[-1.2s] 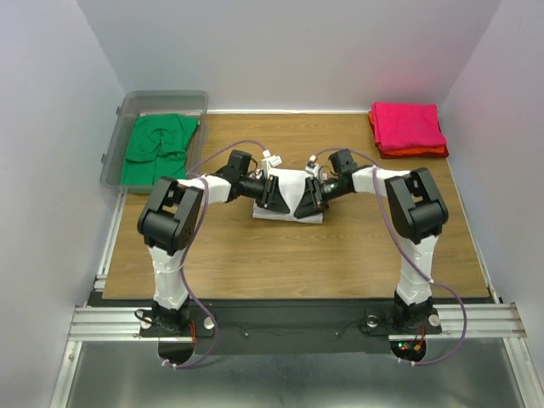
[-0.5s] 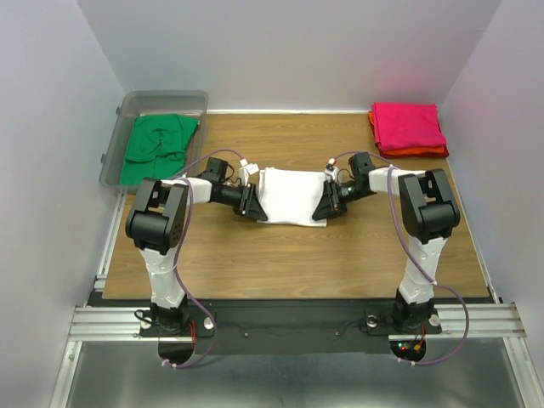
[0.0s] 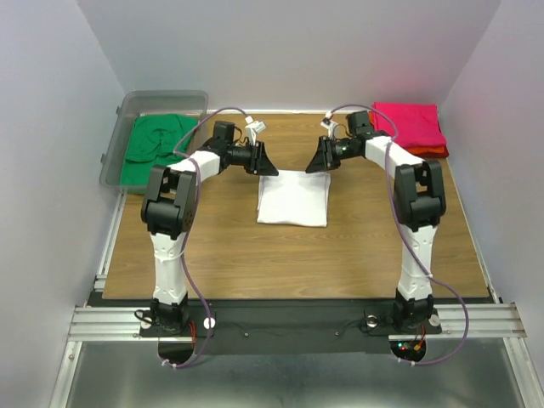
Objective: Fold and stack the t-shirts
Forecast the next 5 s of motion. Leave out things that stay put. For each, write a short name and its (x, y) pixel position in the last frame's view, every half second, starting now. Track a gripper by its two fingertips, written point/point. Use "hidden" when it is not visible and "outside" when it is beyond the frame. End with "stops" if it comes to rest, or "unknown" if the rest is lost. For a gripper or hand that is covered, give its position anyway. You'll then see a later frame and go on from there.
folded white t-shirt: (293, 197) (293, 192) (292, 190) (292, 190) (292, 190) (291, 188) (296, 191) (297, 192) (295, 192) (305, 188) (342, 155)
left gripper: (279, 174)/(272, 174) (273, 170)/(266, 170) (311, 181)/(292, 190) (330, 216)/(307, 221) (331, 223)/(311, 227) (325, 212)/(307, 220) (328, 208)/(310, 217) (328, 207)/(311, 217) (327, 204)/(310, 215) (318, 179)/(297, 200) (303, 185)/(283, 210)
right gripper: (305, 171)/(311, 173) (310, 161)/(317, 164) (330, 151)/(338, 154) (340, 182)/(353, 189) (342, 198)/(356, 212) (345, 195)/(346, 214) (339, 185)/(337, 211) (331, 180)/(336, 200) (327, 177)/(333, 193) (326, 167)/(333, 175) (353, 136)/(359, 142)

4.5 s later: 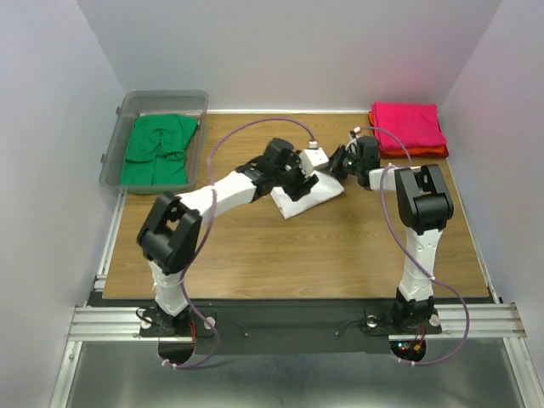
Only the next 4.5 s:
folded white t-shirt: (304, 188) (342, 156) (375, 129) (380, 114) (387, 107) (399, 114) (406, 120) stops
left gripper: (318, 178)/(297, 200) (303, 185)/(283, 210) (298, 186)/(279, 215) (298, 186)/(279, 215) (298, 186)/(279, 215) (298, 187)/(279, 216) (299, 187)/(279, 216) (290, 173)/(273, 204) (279, 155)/(266, 189) (269, 137)/(259, 173)
right gripper: (326, 167)/(332, 175) (353, 136)/(359, 142) (379, 109)/(385, 116) (383, 95)/(388, 103) (394, 89)/(399, 98) (410, 95)/(414, 105) (421, 103)/(425, 113) (425, 102)/(432, 111) (427, 100)/(440, 105) (430, 97)/(447, 99)

